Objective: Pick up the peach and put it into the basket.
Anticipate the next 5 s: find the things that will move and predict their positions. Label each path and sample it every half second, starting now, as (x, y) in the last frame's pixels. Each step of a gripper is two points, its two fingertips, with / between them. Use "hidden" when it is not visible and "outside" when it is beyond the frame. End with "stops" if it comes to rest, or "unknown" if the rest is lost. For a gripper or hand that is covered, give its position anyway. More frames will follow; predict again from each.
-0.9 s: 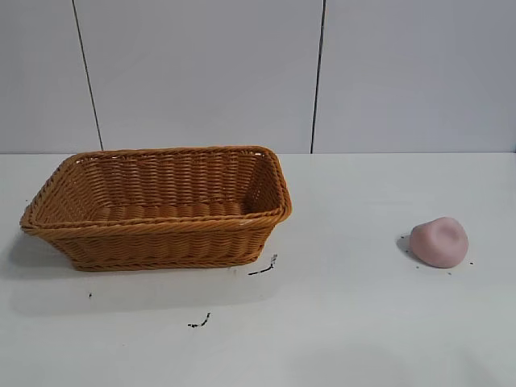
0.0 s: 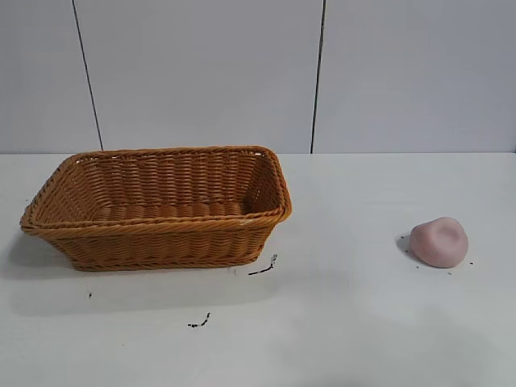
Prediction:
pink peach: (439, 242) (439, 242) (439, 242) (437, 241) (442, 237) (448, 159) (381, 88) (246, 73) (181, 161) (169, 200) (171, 209)
black robot gripper: outside outside (447, 186)/(512, 189) (420, 232)/(490, 235) (436, 236)/(464, 233) (445, 158)/(465, 152) (379, 86)/(396, 79) (243, 73)/(259, 65) (180, 162)/(194, 153) (144, 184)/(199, 168) (159, 93)/(229, 84)

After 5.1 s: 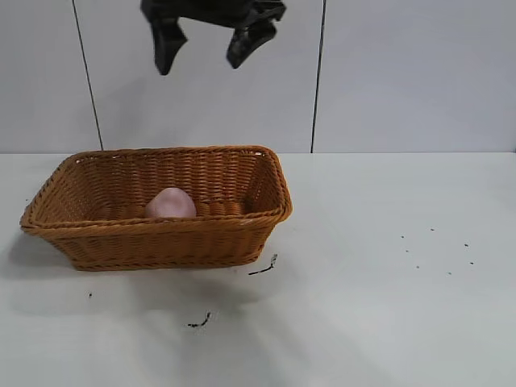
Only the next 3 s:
black robot gripper: (164, 74)/(234, 68) (298, 62)/(364, 59) (381, 46)/(453, 46) (447, 19)/(514, 21) outside outside outside

